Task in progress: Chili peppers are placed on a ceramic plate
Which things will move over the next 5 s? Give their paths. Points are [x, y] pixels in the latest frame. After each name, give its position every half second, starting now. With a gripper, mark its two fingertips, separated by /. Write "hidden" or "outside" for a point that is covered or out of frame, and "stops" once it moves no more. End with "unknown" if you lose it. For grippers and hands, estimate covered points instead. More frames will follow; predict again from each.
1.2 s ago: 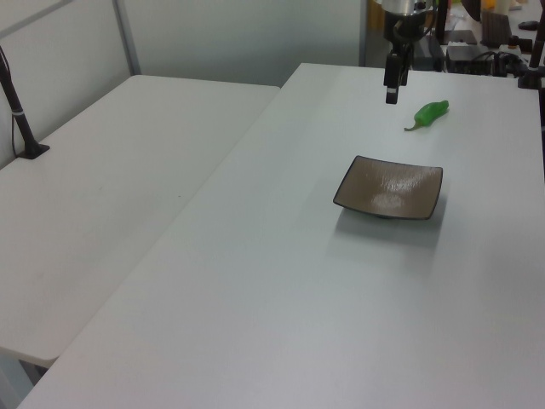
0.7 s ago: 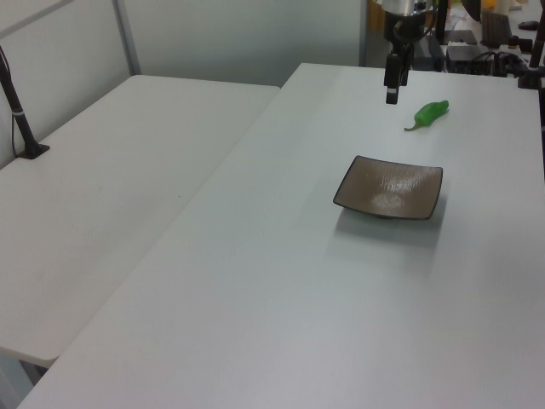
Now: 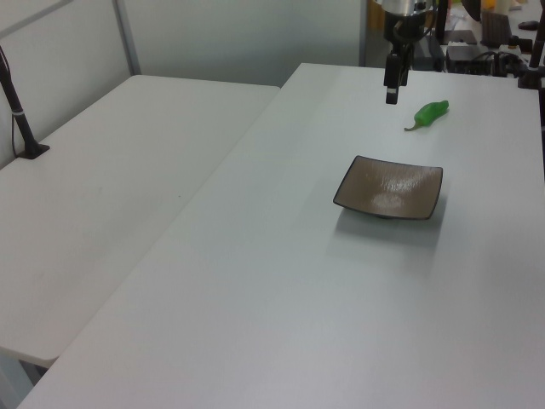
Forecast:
gripper: [402, 87]/[392, 104] [396, 86]/[389, 103] [392, 86]/[396, 103] [393, 79]/[410, 95] [397, 74]/[420, 91] [396, 77]/[419, 94] [402, 84]/[426, 99] [413, 92]/[437, 106] [410, 101]/[435, 115] [414, 113]/[432, 123] [418, 114]/[430, 120]

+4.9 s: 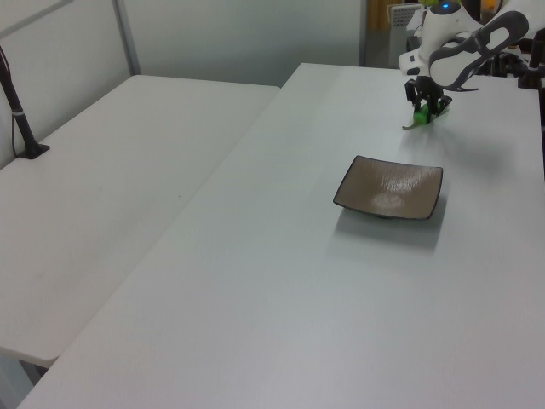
green chili pepper: [428, 113] [428, 106] [425, 102] [413, 111] [401, 127] [392, 146] [388, 180] [387, 189] stops
gripper: [418, 115]/[430, 121] [418, 108]/[429, 114] [414, 102]/[425, 108] [395, 114]/[403, 123] [388, 125]/[392, 133] [378, 145]/[377, 154] [377, 152]/[371, 167] [374, 136]/[364, 153] [384, 113]/[373, 132] [397, 89]/[386, 106] [407, 81]/[397, 96]

